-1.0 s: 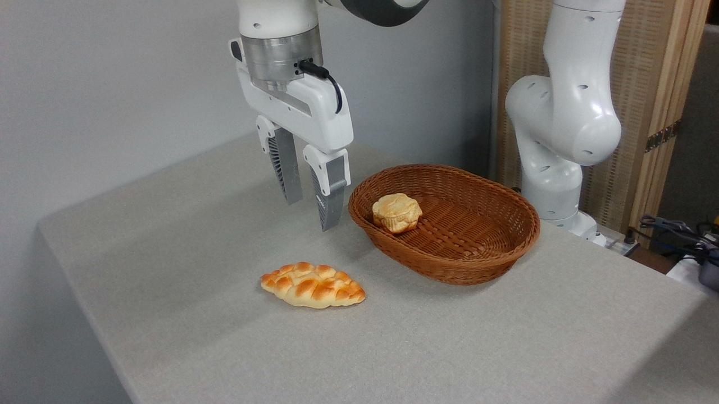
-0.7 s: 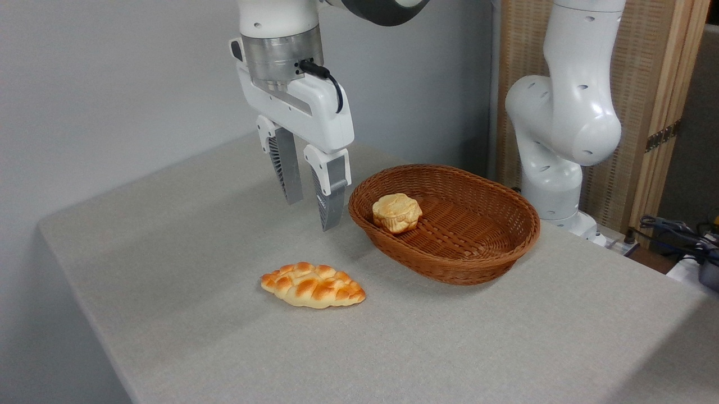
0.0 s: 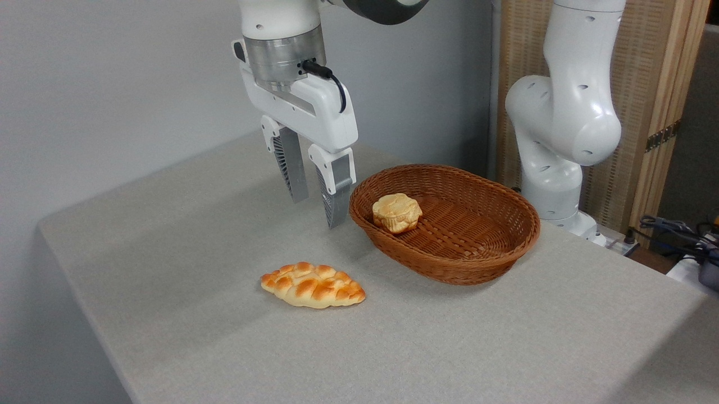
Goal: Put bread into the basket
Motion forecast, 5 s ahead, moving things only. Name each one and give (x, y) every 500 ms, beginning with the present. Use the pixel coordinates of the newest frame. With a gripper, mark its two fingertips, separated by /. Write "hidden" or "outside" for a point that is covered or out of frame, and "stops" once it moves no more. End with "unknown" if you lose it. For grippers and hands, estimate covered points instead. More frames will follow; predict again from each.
braided golden bread loaf: (313, 286) (313, 286) (313, 286) (313, 286) (313, 286) (313, 286) (313, 286) (313, 287) (313, 281) (325, 248) (362, 209)
robot gripper: (300, 200)/(337, 226) (300, 200)/(336, 227) (300, 200)/(336, 227) (306, 218)/(328, 251) (317, 239)/(324, 276) (332, 262)/(322, 301) (331, 270)/(317, 309) (328, 274)/(318, 304) (327, 269)/(319, 295) (338, 235)/(332, 258) (374, 192)/(369, 215)

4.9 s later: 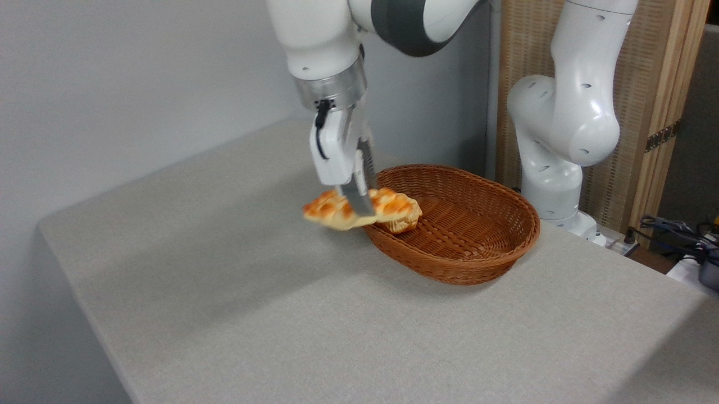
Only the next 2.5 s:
braided golden bread loaf: (357, 209) (382, 211) (406, 212) (416, 214) stops
robot gripper: (370, 194)/(366, 217) (394, 183)/(382, 210) (417, 172)/(398, 203) (402, 175)/(390, 207) (361, 187)/(367, 218) (320, 199)/(343, 229)

